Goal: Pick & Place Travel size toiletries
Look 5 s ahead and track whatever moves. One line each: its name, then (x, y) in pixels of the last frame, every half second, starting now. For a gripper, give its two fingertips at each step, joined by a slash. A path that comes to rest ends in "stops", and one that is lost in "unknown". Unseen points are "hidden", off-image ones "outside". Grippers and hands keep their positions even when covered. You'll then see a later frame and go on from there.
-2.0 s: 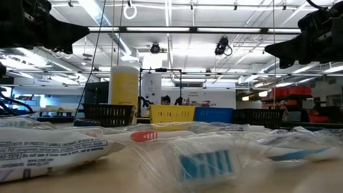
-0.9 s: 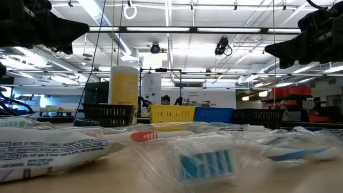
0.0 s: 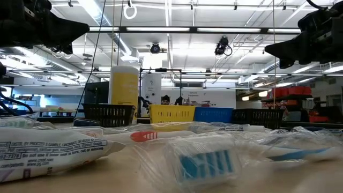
robot's right gripper: (266, 50)/(266, 50) (266, 50)/(266, 50) (266, 50)/(266, 50) (266, 50)/(266, 50) (266, 50)/(266, 50) (263, 50)/(263, 50) (261, 38)/(261, 39) (261, 35)/(261, 37) (256, 45)/(256, 49) (256, 43)/(256, 48) (256, 39)/(255, 47)

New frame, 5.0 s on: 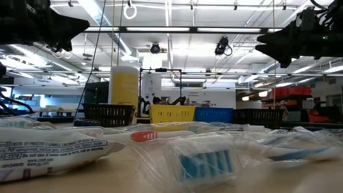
small white wrapped packet: (36, 125) (36, 125) (36, 125) (36, 125) (36, 125) (36, 125) (36, 125) (41, 123) (51, 118) (67, 112) (91, 80)
robot's left gripper: (89, 24)/(88, 23) (85, 2)/(84, 1) (94, 16)/(91, 9) (73, 60)/(68, 52) (40, 92)/(32, 86) (24, 115)/(6, 111) (8, 131)/outside (6, 132)/outside (20, 121)/(14, 120) (38, 111)/(33, 109) (71, 80)/(68, 80)
robot's right gripper: (256, 39)/(255, 47) (256, 25)/(254, 34) (249, 31)/(248, 40) (246, 36)/(246, 44) (245, 40)/(245, 48) stops

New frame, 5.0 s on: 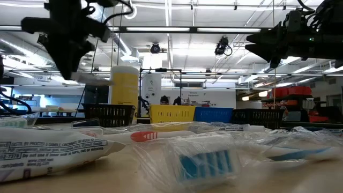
robot's left gripper: (71, 80)/(68, 80) (96, 91)/(94, 92) (96, 107)/(93, 108) (102, 102)/(98, 103) (103, 98)/(96, 99) (101, 63)/(101, 60) (111, 71)/(110, 64) (109, 91)/(97, 84) (101, 113)/(77, 113) (100, 117)/(76, 121) (100, 118)/(77, 120)
robot's right gripper: (246, 39)/(245, 47) (246, 39)/(245, 47) (246, 40)/(244, 48) (246, 40)/(244, 48) (245, 43)/(244, 53) (225, 49)/(225, 58) (212, 71)/(210, 78) (210, 74)/(210, 78) stops

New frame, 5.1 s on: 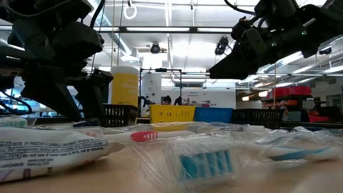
dark blue razor: (86, 123) (86, 123) (86, 123) (84, 125) (91, 125) (114, 120) (162, 84) (162, 92) (161, 92) hidden hidden
robot's left gripper: (100, 118)/(77, 120) (93, 120)/(74, 123) (87, 123)/(68, 126) (97, 136)/(79, 139) (94, 138)/(81, 140) (126, 122)/(121, 122) (169, 85)/(168, 86) (168, 93)/(165, 94) (167, 91)/(164, 93) (177, 99)/(174, 102) (171, 114)/(166, 117)
robot's right gripper: (209, 72)/(209, 77) (209, 72)/(209, 77) (209, 72)/(209, 77) (209, 71)/(209, 76) (208, 69)/(208, 74) (208, 66)/(207, 72) (207, 63)/(207, 69) (205, 66)/(208, 71) (205, 64)/(207, 69) (203, 57)/(206, 63) (203, 58)/(205, 62)

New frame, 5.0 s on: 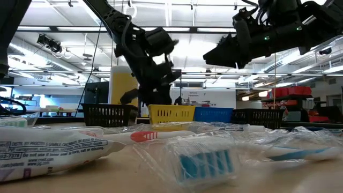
small clear-wrapped toiletry: (310, 132) (310, 132) (310, 132) (310, 132) (310, 132) (308, 130) (304, 127) (300, 124) (277, 109) (240, 86) (218, 73)
robot's left gripper: (171, 114)/(166, 117) (178, 107)/(171, 113) (175, 69)/(172, 72) (152, 50)/(149, 49) (145, 68)/(143, 68) stops
robot's right gripper: (203, 58)/(205, 62) (203, 47)/(202, 56) (218, 55)/(215, 63) (231, 60)/(227, 69) (323, 93)/(298, 99) (324, 127)/(293, 121) (327, 143)/(296, 136) (321, 141)/(309, 139) (273, 87)/(267, 89) (220, 68)/(221, 69) (214, 79)/(216, 80)

